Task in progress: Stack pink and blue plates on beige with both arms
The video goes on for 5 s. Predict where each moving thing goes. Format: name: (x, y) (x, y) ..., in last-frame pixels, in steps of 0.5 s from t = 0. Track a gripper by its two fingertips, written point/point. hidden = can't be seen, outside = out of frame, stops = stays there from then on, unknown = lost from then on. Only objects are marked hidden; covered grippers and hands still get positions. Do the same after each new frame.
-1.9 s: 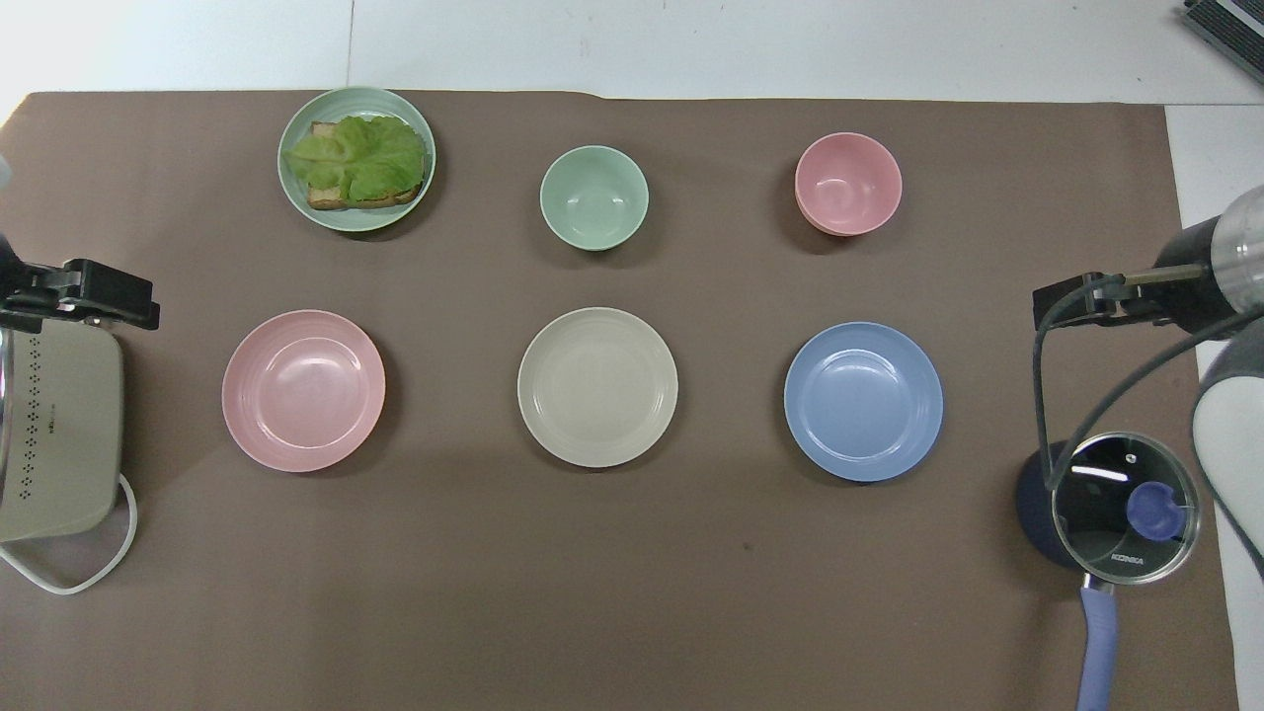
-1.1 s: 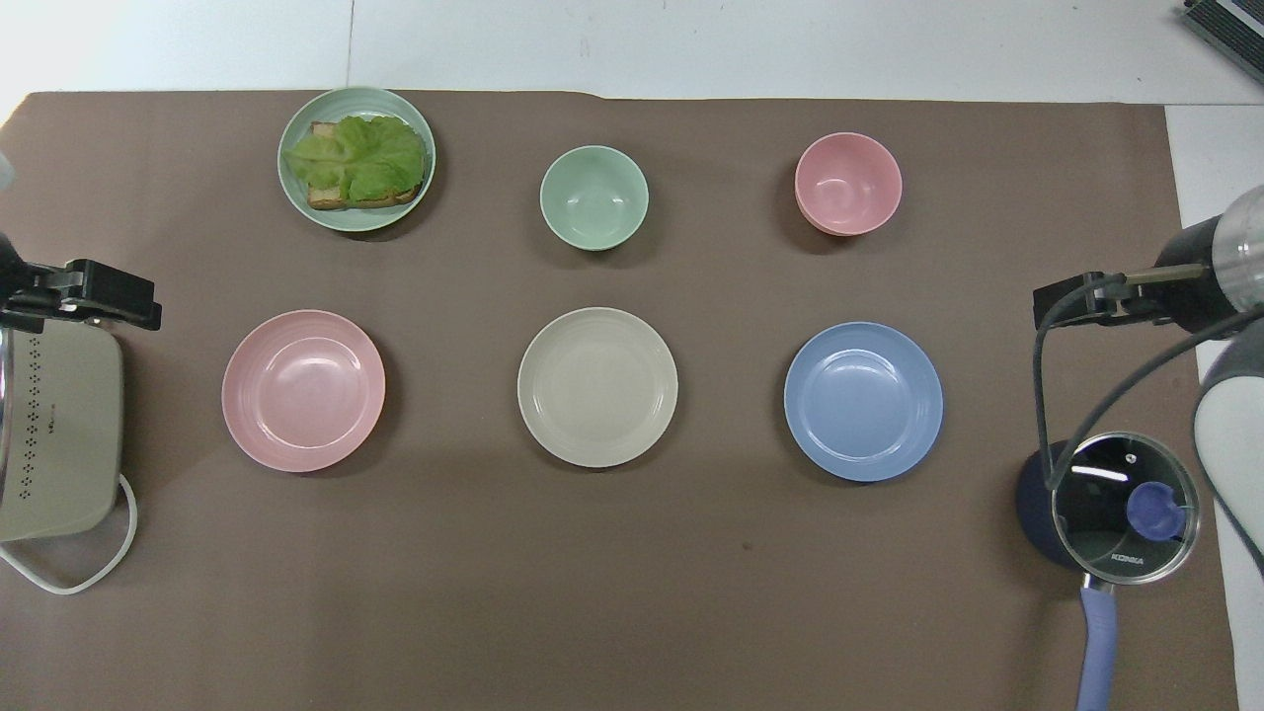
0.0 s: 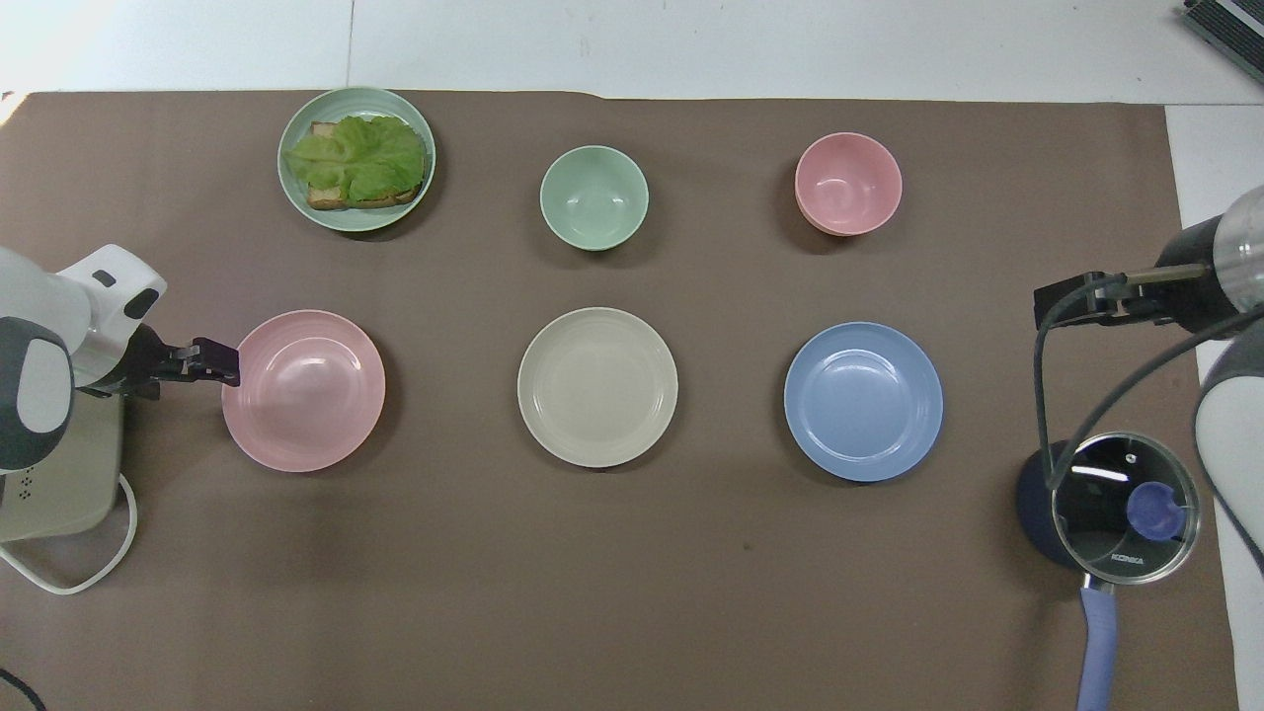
pink plate: (302, 391) (302, 391) (299, 392) (365, 396) (497, 388) (587, 396) (596, 388) stops
robot's left gripper: (232, 379)/(157, 393) (255, 412)/(184, 432) (239, 426)/(224, 431) (242, 413)/(239, 415) (398, 407)/(394, 408) (516, 420)/(502, 424) (448, 359)/(379, 379) (235, 275)/(142, 279) (178, 282)/(67, 280) (163, 285)/(51, 285) (161, 285)/(50, 285)
robot's right gripper: (1154, 309)/(1045, 315) (1154, 309)/(1045, 315) (1156, 309)/(1046, 315) (1156, 309)/(1046, 315) (1157, 309)/(1047, 314) (1156, 309)/(1047, 315) (1157, 310)/(1047, 315) (1157, 310)/(1047, 315) (1150, 306)/(1042, 311) (1109, 310)/(1009, 315) (1038, 327)/(953, 333)

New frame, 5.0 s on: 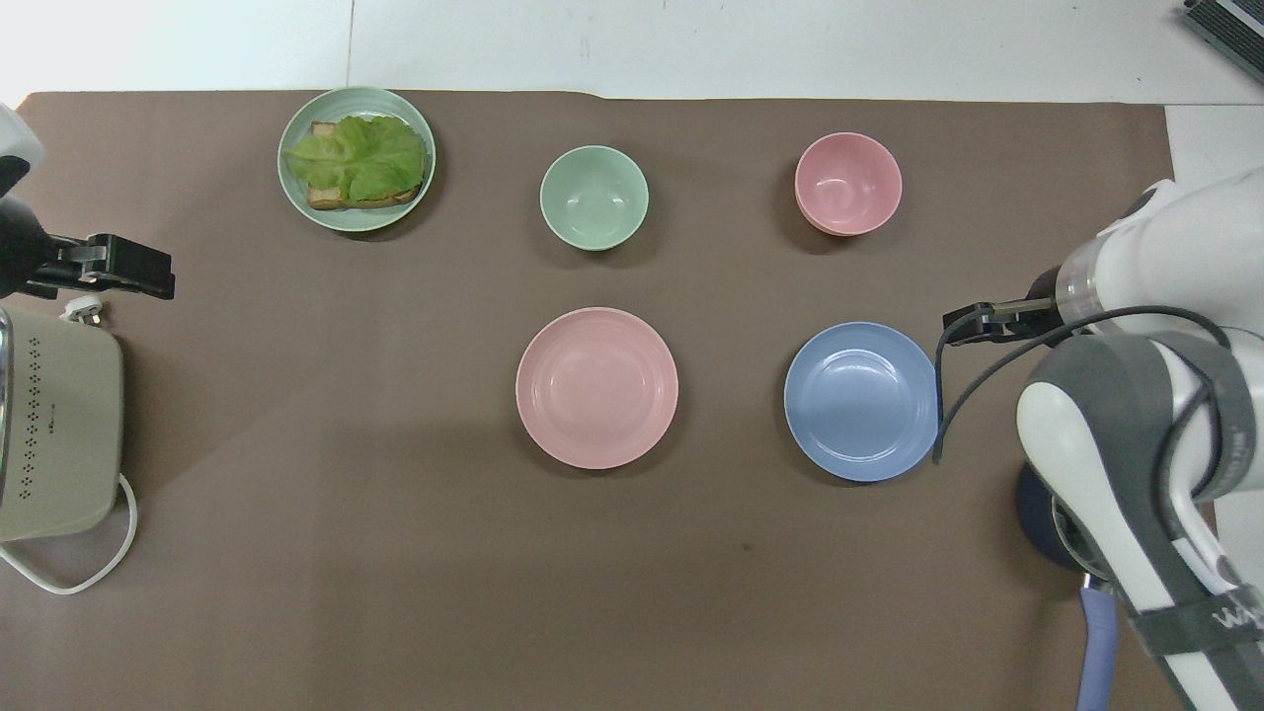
blue plate: (863, 401) (863, 401) (863, 401) (863, 401) (862, 397) (842, 391) (828, 386) (732, 385) (674, 393) (653, 389) (621, 394)
robot's right gripper: (1042, 326)/(956, 332) (996, 349)/(919, 355) (976, 372)/(904, 377) (974, 384)/(910, 387) (937, 388)/(922, 388) (917, 384)/(912, 384) (898, 373)/(894, 373) (819, 375)/(816, 375) (757, 390)/(753, 390) (732, 387)/(729, 386) (702, 390)/(699, 390)

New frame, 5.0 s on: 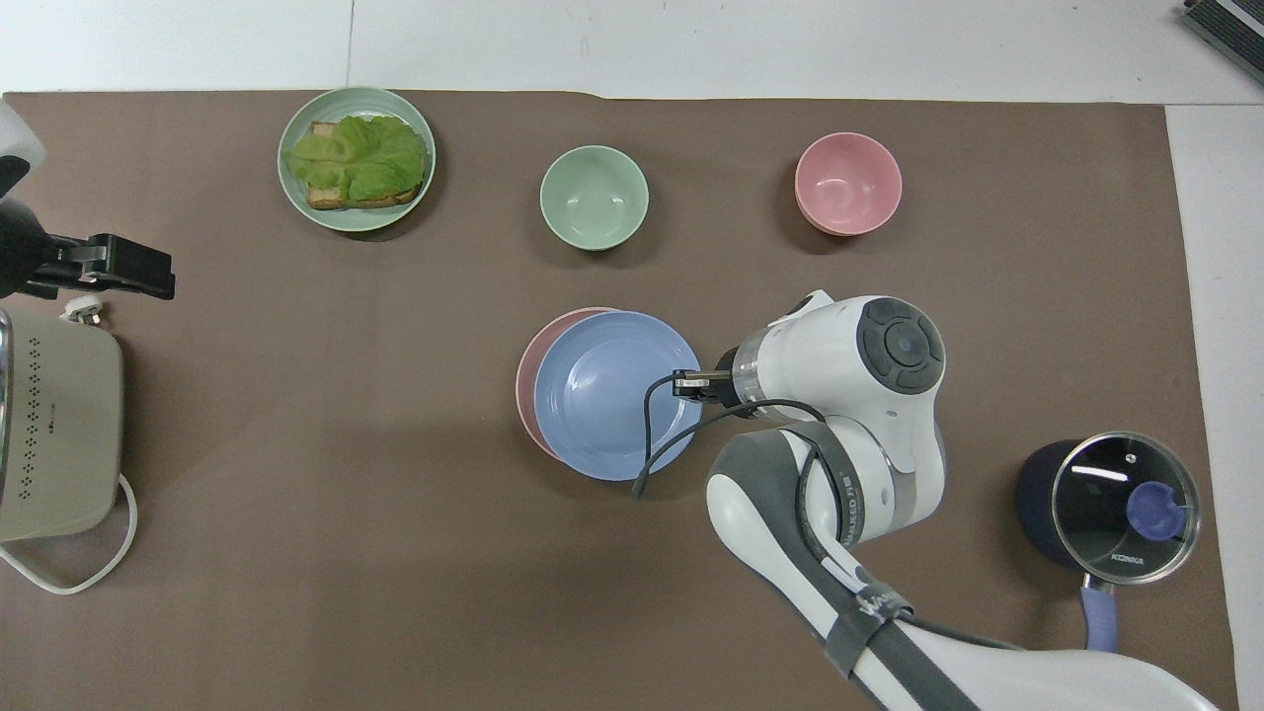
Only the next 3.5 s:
robot's right gripper: (699, 389)/(696, 389) (688, 378)/(684, 378) (695, 376)/(674, 375) (721, 349)/(652, 346) (900, 313)/(819, 305) (1111, 313)/(1006, 308) (1169, 327)/(1054, 330) (1149, 333)/(1037, 336)

